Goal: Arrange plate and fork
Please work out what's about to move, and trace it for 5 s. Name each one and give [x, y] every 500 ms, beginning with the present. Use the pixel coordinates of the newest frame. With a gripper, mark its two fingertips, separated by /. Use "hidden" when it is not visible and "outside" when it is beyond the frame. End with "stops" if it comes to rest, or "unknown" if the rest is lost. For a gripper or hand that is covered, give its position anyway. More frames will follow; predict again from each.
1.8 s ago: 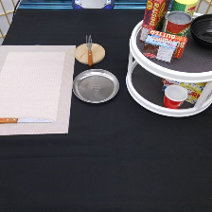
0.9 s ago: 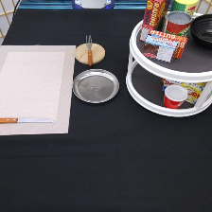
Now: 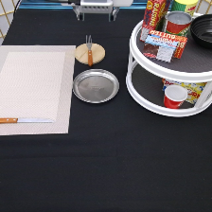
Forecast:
round metal plate: [96, 86] [96, 86] [96, 86] [96, 86] [96, 86] [96, 86] [96, 86] [92, 86] [85, 87] [75, 87] [62, 87]
gripper: [83, 21]/[109, 21] [78, 35]/[104, 35] [73, 52]/[98, 51] [74, 66]/[98, 65] [79, 76]/[102, 75] [83, 82]/[105, 81] [83, 86]/[104, 86] [79, 89]/[101, 89] [71, 89]/[92, 89] [60, 88]/[82, 89] [47, 86]/[69, 88]

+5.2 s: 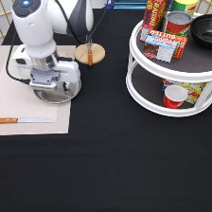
round metal plate: [57, 86] [47, 85] [36, 84] [27, 83] stops
gripper: [42, 85]/[64, 88] [28, 84]/[50, 85] [18, 82]/[39, 84] [13, 85]/[34, 87] [13, 82]/[35, 84] [23, 71]/[47, 72] [35, 55]/[59, 55] [50, 46]/[75, 44] [67, 45]/[90, 42] [78, 44]/[99, 41] [78, 44]/[98, 41]

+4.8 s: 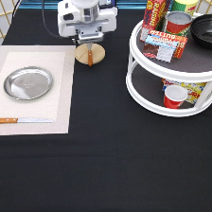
fork with wooden handle: [90, 51] [90, 51] [90, 51] [90, 51] [90, 51] [86, 51] [85, 49] [82, 44] [70, 38] [69, 38] [69, 39]
gripper: [79, 43]/[99, 40] [78, 48]/[98, 46] [78, 51]/[98, 49] [79, 54]/[98, 52] [79, 54]/[98, 52] [78, 55]/[92, 54] [84, 54]/[87, 54] [80, 47]/[83, 47] [66, 41]/[70, 41] [64, 41]/[67, 41] [64, 41]/[66, 42]

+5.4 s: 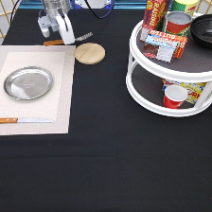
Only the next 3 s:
fork with wooden handle: [68, 40] [59, 41] [48, 43] [36, 50] [35, 54] [37, 56] [37, 57]
gripper: [65, 41]/[66, 43] [62, 41]/[61, 44] [45, 43]/[44, 45] [30, 50]/[29, 52] [33, 54]/[32, 56] [34, 50]/[32, 56] [39, 37]/[37, 50]

